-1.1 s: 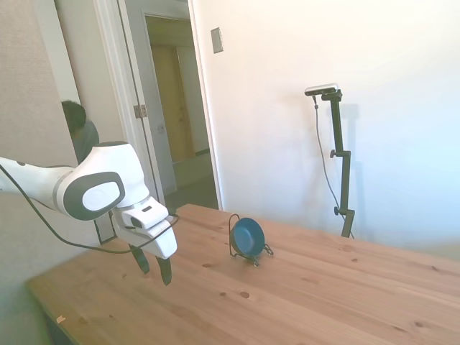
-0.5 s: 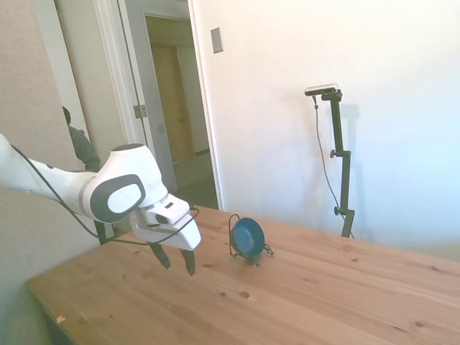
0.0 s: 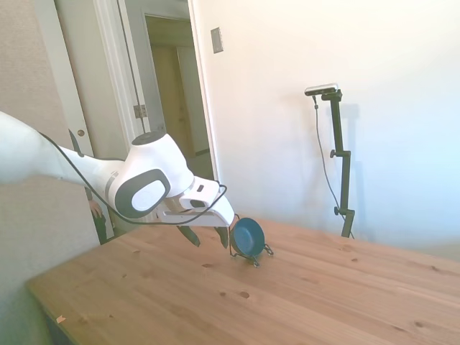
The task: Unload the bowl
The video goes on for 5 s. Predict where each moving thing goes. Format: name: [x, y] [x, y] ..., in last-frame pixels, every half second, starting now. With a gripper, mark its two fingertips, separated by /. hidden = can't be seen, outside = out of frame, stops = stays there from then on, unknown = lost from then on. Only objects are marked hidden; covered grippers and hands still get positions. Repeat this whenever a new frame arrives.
blue bowl: [247, 237] [247, 237] [247, 237] [247, 237] [247, 237] [247, 237] [248, 236] [242, 239] [231, 244] [221, 249] [210, 271]
gripper: [225, 245]/[199, 243] [252, 231]/[225, 231] [255, 233]/[229, 235] [248, 234]/[223, 237] [247, 236]/[222, 238] [241, 239]/[225, 240] [235, 239]/[230, 240] [232, 238]/[232, 238] [224, 228]/[224, 228] [201, 242]/[201, 242] [189, 260]/[189, 260]

